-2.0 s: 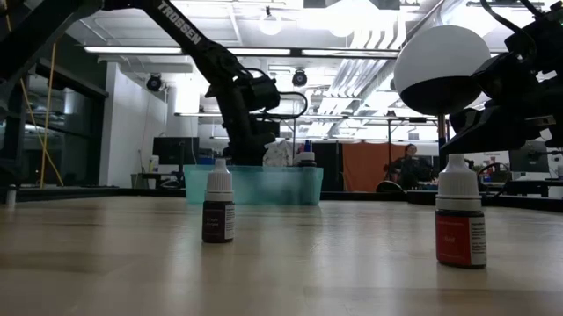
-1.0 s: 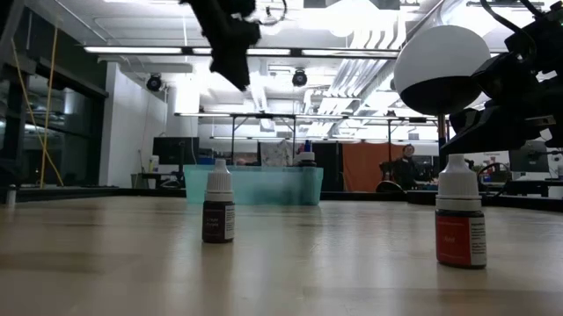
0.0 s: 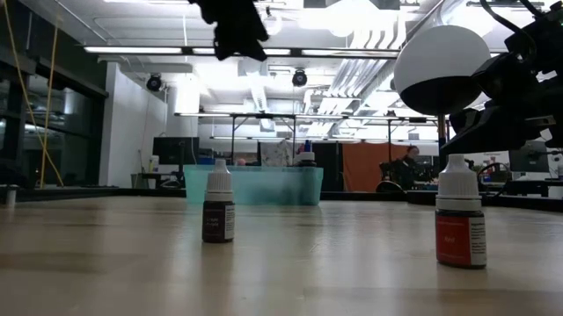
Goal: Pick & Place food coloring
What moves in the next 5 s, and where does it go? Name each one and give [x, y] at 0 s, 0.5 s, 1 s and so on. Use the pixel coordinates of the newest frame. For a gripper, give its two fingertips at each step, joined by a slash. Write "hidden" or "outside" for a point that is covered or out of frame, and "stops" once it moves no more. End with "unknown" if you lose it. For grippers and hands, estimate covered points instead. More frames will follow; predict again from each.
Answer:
red food coloring bottle: [460, 213] [460, 213] [460, 213] [460, 213] [460, 213] [460, 213] [455, 175] [445, 111] [425, 59] [359, 55] [297, 77]
left gripper: [263, 61]/[221, 60] [338, 45]/[288, 52] [403, 49]/[351, 50] [437, 102]/[425, 96] [448, 153]/[470, 147] [452, 188]/[482, 180] [451, 163]/[477, 155] [446, 97]/[462, 91] [429, 44]/[436, 40] [359, 43]/[365, 39] [296, 68]/[301, 65]

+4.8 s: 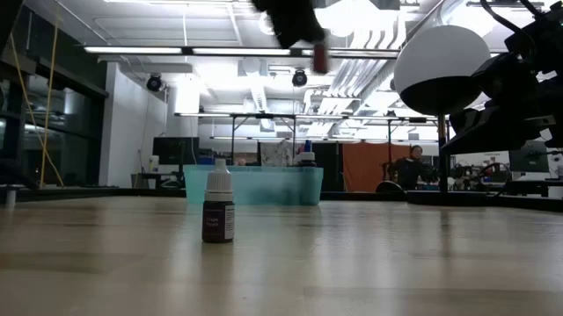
red food coloring bottle: [320, 53] [263, 113] [236, 141] [234, 150] [235, 164] hidden hidden hidden hidden hidden hidden
left gripper: [318, 42]/[323, 39] [264, 107]/[268, 104] [238, 137]/[242, 136] [234, 147]/[239, 145] [235, 162]/[240, 160] [237, 176]/[242, 174] [235, 183]/[243, 181] [236, 170]/[239, 168] [246, 130]/[228, 131] [255, 91]/[217, 93] [297, 62]/[251, 68]

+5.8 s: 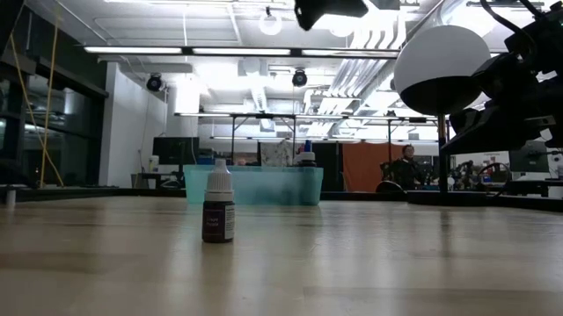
purple food coloring bottle: [218, 203] [218, 203] [218, 203] [218, 203] [218, 203] [230, 170] [245, 129] [259, 88] [236, 95] [212, 103] [204, 115]
left gripper: [363, 16]/[306, 29] [313, 99]/[307, 92] [252, 139]/[266, 139] [205, 173]/[234, 179] [215, 187]/[241, 193] [229, 157]/[249, 162] [243, 117]/[258, 119] [257, 77]/[267, 76] [233, 88]/[241, 87] [209, 98]/[216, 98] [202, 113]/[207, 111]

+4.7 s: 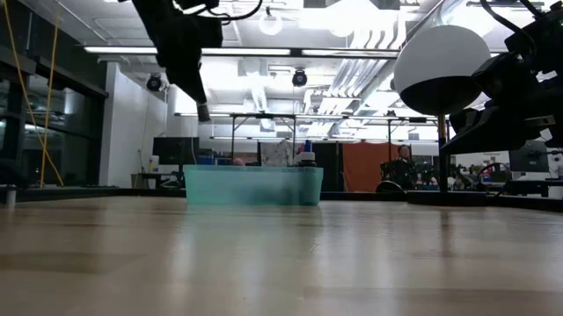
purple food coloring bottle: [202, 106] [205, 121] [217, 143] [228, 165] [240, 187] stops
left gripper: [200, 103]/[206, 102] [203, 119]/[208, 118] [215, 140]/[220, 139] [226, 162]/[231, 160] [238, 183]/[243, 181] [239, 181]/[244, 179] [240, 180]/[246, 178] [241, 178]/[247, 176] [262, 94]/[255, 89] [233, 74]/[246, 70] [187, 69]/[208, 63]

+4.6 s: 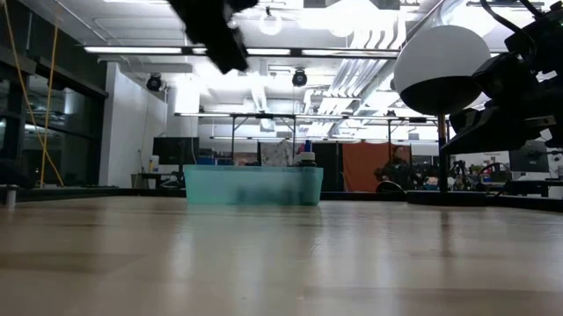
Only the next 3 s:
left gripper: [225, 73]/[244, 70] [177, 68]/[200, 61] [148, 52]/[152, 73] [127, 39]/[114, 83] [133, 39]/[117, 87] [137, 47]/[118, 95] [136, 65]/[116, 105]

